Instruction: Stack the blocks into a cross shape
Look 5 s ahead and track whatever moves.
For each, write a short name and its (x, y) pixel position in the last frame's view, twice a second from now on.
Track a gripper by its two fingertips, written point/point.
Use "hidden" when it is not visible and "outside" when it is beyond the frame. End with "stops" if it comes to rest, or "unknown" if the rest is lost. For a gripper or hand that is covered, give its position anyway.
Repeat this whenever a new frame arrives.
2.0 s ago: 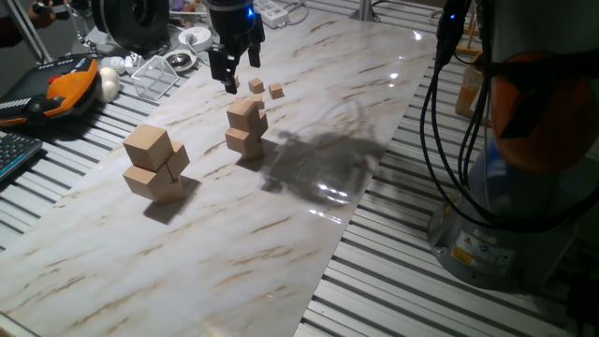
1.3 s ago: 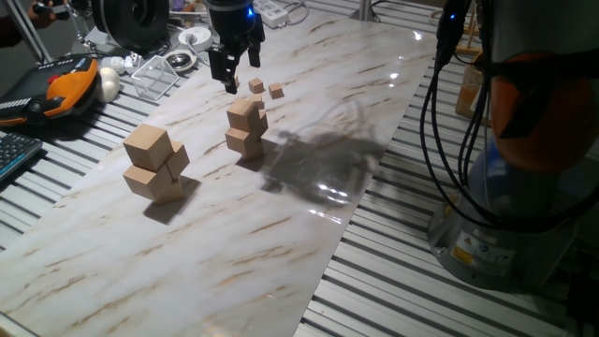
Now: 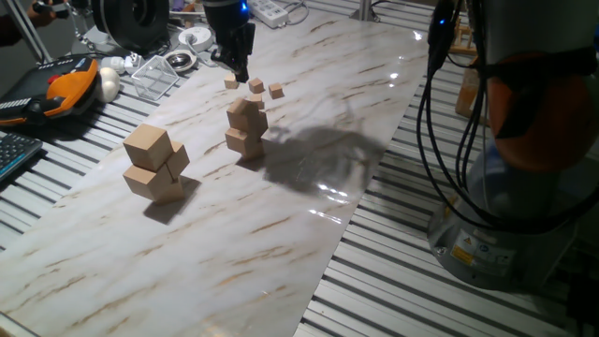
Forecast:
gripper: (242, 79)/(244, 77) (247, 75)/(247, 75) (254, 76)/(254, 76) (258, 68)/(258, 68) (259, 66)/(259, 66) (259, 67)/(259, 67) (259, 67)/(259, 67) (259, 68)/(259, 68) (262, 79)/(262, 79) (260, 77)/(260, 77) (260, 73)/(260, 73)

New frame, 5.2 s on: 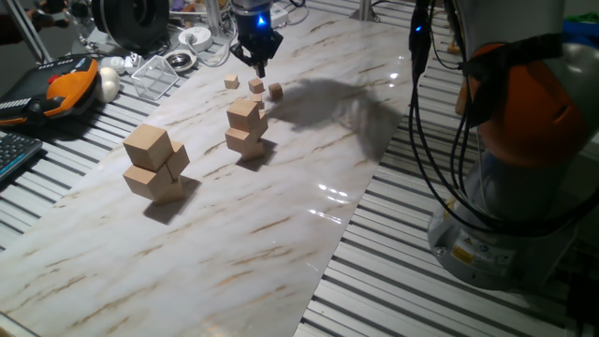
gripper: (260, 73)/(260, 73) (260, 74)/(260, 74) (260, 74)/(260, 74) (256, 83)/(256, 83) (255, 78)/(255, 78) (255, 78)/(255, 78) (255, 78)/(255, 78) (255, 78)/(255, 78) (254, 81)/(254, 81) (252, 92)/(252, 92) (252, 101)/(252, 101)

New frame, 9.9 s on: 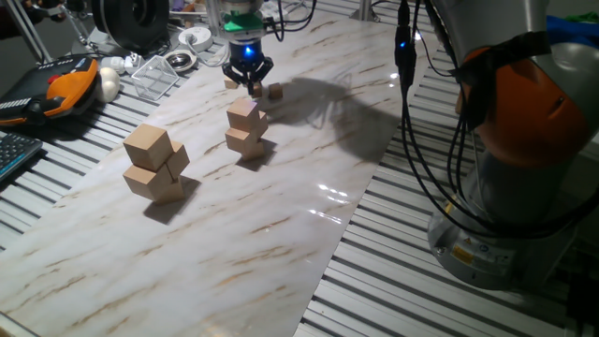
gripper: (250, 90)/(250, 90) (245, 88)/(245, 88) (245, 89)/(245, 89) (247, 90)/(247, 90) (248, 89)/(248, 89) (249, 89)/(249, 89) (249, 88)/(249, 88) (244, 84)/(244, 84) (245, 83)/(245, 83) (246, 79)/(246, 79) (253, 70)/(253, 70)

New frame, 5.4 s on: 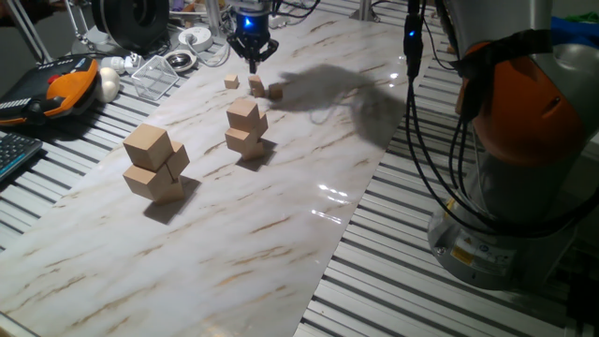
gripper: (253, 69)/(253, 69) (253, 67)/(253, 67) (253, 67)/(253, 67) (254, 68)/(254, 68) (255, 68)/(255, 68) (258, 67)/(258, 67) (258, 66)/(258, 66) (257, 66)/(258, 66) (255, 64)/(260, 71) (255, 60)/(261, 75) (256, 65)/(260, 80)

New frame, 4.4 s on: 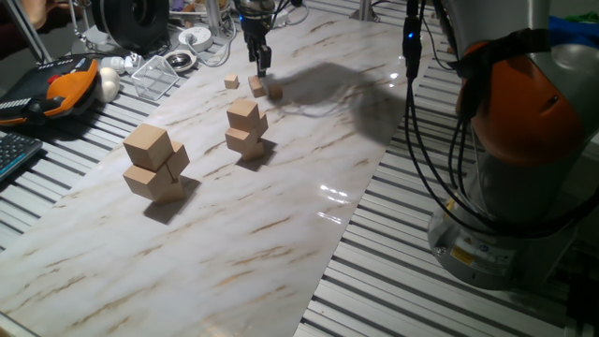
gripper: (255, 60)/(261, 74) (256, 64)/(261, 79) (255, 66)/(259, 82) (253, 69)/(257, 84) (252, 67)/(258, 86) (253, 73)/(257, 88) stops

